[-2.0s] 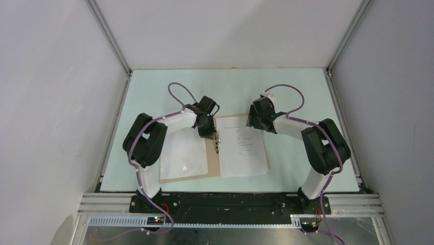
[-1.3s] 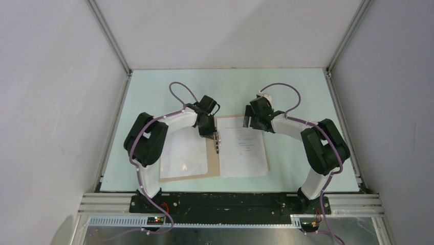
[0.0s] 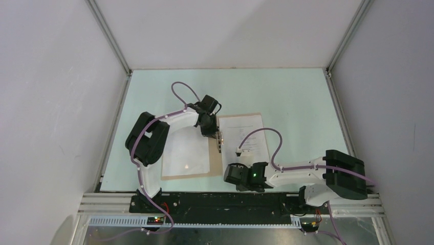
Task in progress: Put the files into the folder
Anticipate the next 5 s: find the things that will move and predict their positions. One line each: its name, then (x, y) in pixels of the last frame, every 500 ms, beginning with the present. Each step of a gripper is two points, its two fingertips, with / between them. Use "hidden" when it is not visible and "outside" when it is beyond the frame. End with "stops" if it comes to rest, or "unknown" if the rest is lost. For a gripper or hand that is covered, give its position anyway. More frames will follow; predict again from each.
robot's right gripper: (240, 185)/(240, 185) (236, 177)/(236, 177) (235, 174)/(235, 174) (233, 175)/(237, 175) (255, 138)/(267, 142) (261, 122)/(275, 129) (256, 120)/(270, 125) (253, 118)/(266, 123) (251, 118)/(265, 123) (256, 117)/(270, 122) (253, 113)/(267, 119)

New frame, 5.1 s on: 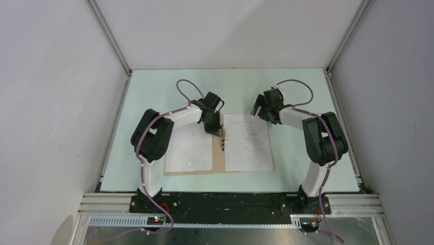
robot's left gripper: (220, 135)/(220, 135) (220, 135)/(220, 135) (220, 135)/(220, 135) (219, 134)/(219, 134) (208, 131)/(208, 131) (206, 133)/(206, 133) (206, 133)/(206, 133) (206, 134)/(206, 134) (206, 134)/(206, 134) (206, 133)/(206, 133) (207, 128)/(207, 128)
robot's right gripper: (252, 113)/(266, 119) (252, 114)/(266, 119) (253, 114)/(268, 120) (241, 117)/(254, 119) (225, 128)/(233, 128) (226, 132)/(229, 132) (226, 133)/(229, 133) (225, 134)/(226, 134) (227, 139)/(227, 139) (228, 141)/(228, 141) (220, 133)/(226, 133)

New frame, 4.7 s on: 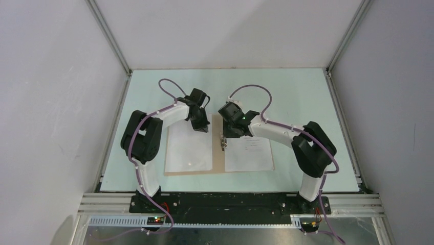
robot's left gripper: (207, 131)/(207, 131) (207, 127)/(207, 127) (206, 126)/(206, 126) (210, 126)/(211, 126) (220, 130)/(221, 130) (224, 135)/(225, 134) (224, 135)/(224, 135) stops
robot's right gripper: (225, 136)/(229, 136) (216, 134)/(221, 133) (221, 137)/(223, 136) (223, 140)/(224, 140) (226, 143)/(227, 142) (228, 143)/(229, 143) stops

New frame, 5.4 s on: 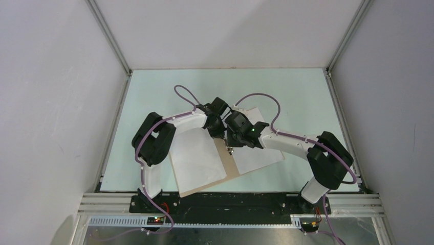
robot's right gripper: (227, 143)/(230, 143) (227, 145)/(228, 145) (227, 147)/(228, 147) (230, 150)/(230, 150) (232, 151)/(232, 151) (232, 150)/(233, 150) (233, 149)/(234, 149) stops

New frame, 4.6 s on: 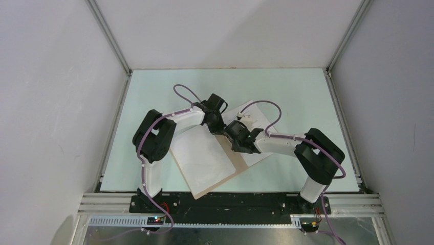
tan folder with metal clip: (223, 144) (224, 145) (223, 145) (224, 144) (224, 144) (224, 144) (224, 144) (228, 142) (232, 139) (230, 136) (229, 135)
white printed paper sheets: (250, 132) (251, 135) (252, 137) (252, 137) (252, 137) (252, 137) (253, 137) (256, 136) stops
robot's left gripper: (224, 134)/(224, 134) (224, 134)/(224, 134) (225, 134)/(225, 134) (225, 133)/(226, 133) (213, 118)/(218, 116) (190, 123)/(195, 120) (183, 126)/(187, 123) (176, 133)/(181, 129) (166, 138)/(180, 128) (173, 141)/(187, 131) (179, 134)/(192, 124)
robot's right gripper: (238, 148)/(238, 148) (235, 149)/(235, 149) (233, 152)/(235, 152) (232, 146)/(239, 146) (226, 140)/(235, 137) (227, 141)/(230, 140) (230, 141)/(232, 140) (232, 139)/(232, 139) (237, 135)/(237, 135) (237, 129)/(237, 129) (236, 130)/(236, 130)

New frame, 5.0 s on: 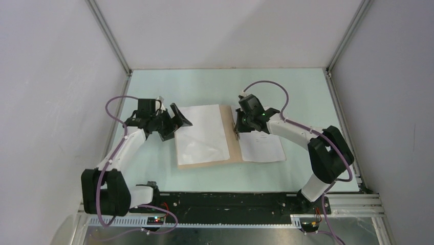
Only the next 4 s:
tan folder with metal clip: (229, 135) (223, 136) (225, 136) (230, 135) (237, 136) stops
white printed paper sheets: (258, 135) (249, 140) (245, 141) (243, 141) (243, 141) hidden hidden hidden hidden
robot's left gripper: (178, 135)/(191, 124) (185, 122)/(199, 114) (198, 115)/(214, 109) (208, 112)/(226, 107) (231, 121)/(245, 115) (234, 133)/(249, 128) (227, 115)/(244, 111) (183, 106)/(203, 103) (178, 109)/(199, 107)
robot's right gripper: (236, 130)/(236, 130) (225, 138)/(225, 138) (215, 136)/(220, 137) (223, 127)/(232, 130) (271, 123)/(283, 130) (273, 127)/(286, 135) (266, 126)/(282, 134) (260, 121)/(276, 128) (260, 119)/(276, 126)

